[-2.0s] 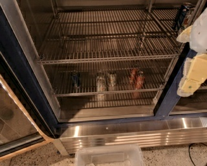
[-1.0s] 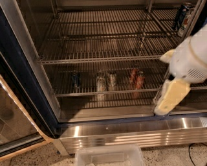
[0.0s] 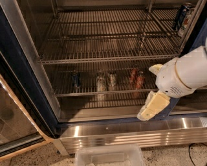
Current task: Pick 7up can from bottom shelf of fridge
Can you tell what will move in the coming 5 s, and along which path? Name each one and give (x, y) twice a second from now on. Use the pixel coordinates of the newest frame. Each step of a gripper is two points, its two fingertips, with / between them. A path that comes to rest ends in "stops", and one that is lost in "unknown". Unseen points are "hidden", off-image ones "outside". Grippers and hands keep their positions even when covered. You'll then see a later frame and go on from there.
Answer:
robot gripper with yellow fingers: (139, 118)/(149, 69) (131, 125)/(143, 78) (121, 127)/(138, 83) (116, 124)/(136, 84) (114, 124)/(135, 86) (108, 127)/(134, 94) (103, 126)/(131, 97) (103, 125)/(131, 97) (101, 124)/(130, 99) (101, 121)/(131, 100) (100, 122)/(129, 105)

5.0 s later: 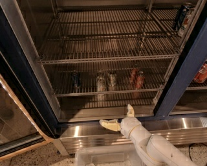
robot gripper with yellow fingers: (100, 122)/(129, 105) (102, 119)/(130, 104) (103, 116)/(132, 103) (105, 112)/(133, 102) (105, 107)/(132, 97) (104, 102)/(131, 92) (103, 99)/(131, 89) (105, 95)/(129, 85) (110, 91)/(128, 83) (114, 87)/(126, 82) (112, 83)/(123, 80)

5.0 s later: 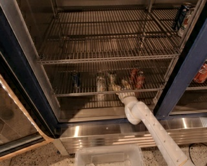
green and silver 7up can: (112, 79) (112, 79) (112, 79) (112, 78) (112, 78) (112, 78) (113, 78) (113, 78) (114, 78) (115, 79) (116, 81)
robot gripper with yellow fingers: (112, 83)/(123, 80) (110, 81)/(120, 77) (108, 77)/(119, 75) (107, 78)/(121, 74) (106, 78)/(124, 73) (106, 77)/(124, 72) (106, 76)/(123, 72) (108, 74)/(120, 72) (108, 74)/(120, 72) (110, 76)/(121, 75) (111, 78)/(122, 77)

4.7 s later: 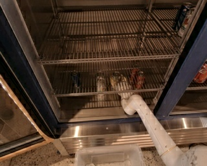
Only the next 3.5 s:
green and silver 7up can: (116, 80) (116, 81) (117, 83) (115, 86) (113, 90) (110, 93) (110, 98) (110, 105)
robot gripper with yellow fingers: (111, 77)/(122, 76) (111, 79)/(122, 77) (111, 81)/(123, 79) (109, 85)/(121, 82) (106, 90)/(119, 86) (103, 94)/(117, 90) (103, 99)/(117, 94) (103, 106)/(117, 100)

